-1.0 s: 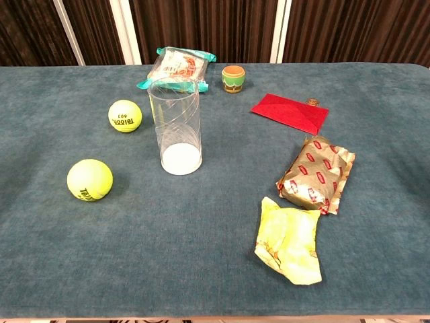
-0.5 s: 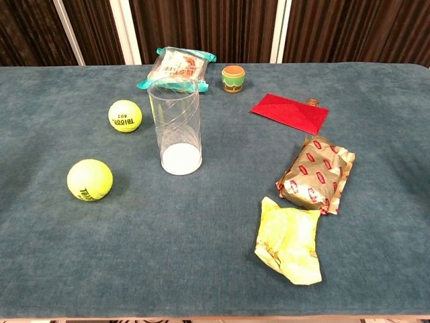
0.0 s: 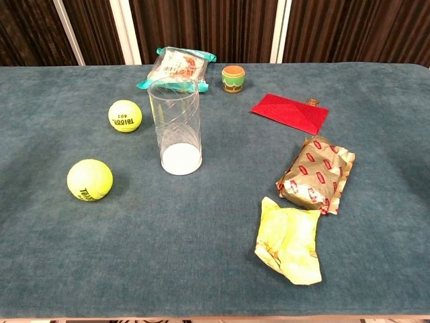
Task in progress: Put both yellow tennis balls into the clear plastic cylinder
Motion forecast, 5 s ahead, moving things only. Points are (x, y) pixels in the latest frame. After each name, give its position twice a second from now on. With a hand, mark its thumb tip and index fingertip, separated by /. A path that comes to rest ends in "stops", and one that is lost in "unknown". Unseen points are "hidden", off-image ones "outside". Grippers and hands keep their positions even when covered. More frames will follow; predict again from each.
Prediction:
yellow tennis ball: (90, 180) (90, 180) (90, 180) (89, 180) (84, 176) (81, 135) (96, 38) (145, 44) (162, 59) (172, 74) (181, 131)
left robot hand: outside (0, 145)/(32, 88) (64, 201)/(114, 140) (86, 209)/(130, 158) (84, 202)/(114, 171) (88, 160)/(108, 135) (109, 67)/(125, 38) (153, 74)/(172, 43) (167, 88)/(189, 58) (166, 96)/(193, 59) (146, 79)/(172, 37)

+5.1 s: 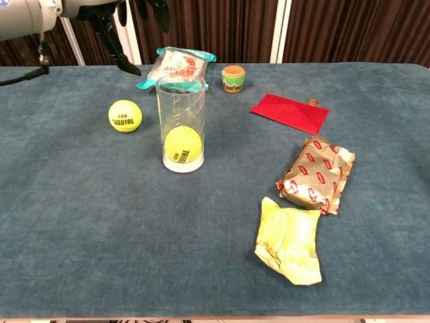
yellow tennis ball: (125, 116) (125, 116) (125, 116) (125, 116) (121, 114) (114, 85) (123, 49) (155, 38) (164, 52) (167, 94) (175, 116)
left robot hand: (140, 74)/(167, 32) (101, 94)/(125, 52) (108, 126)/(128, 89) (123, 139)/(141, 107) (126, 131)/(138, 110) (122, 103)/(133, 81) (133, 68)/(145, 44) (164, 59)/(181, 30) (170, 75)/(189, 49) (161, 79)/(183, 48) outside

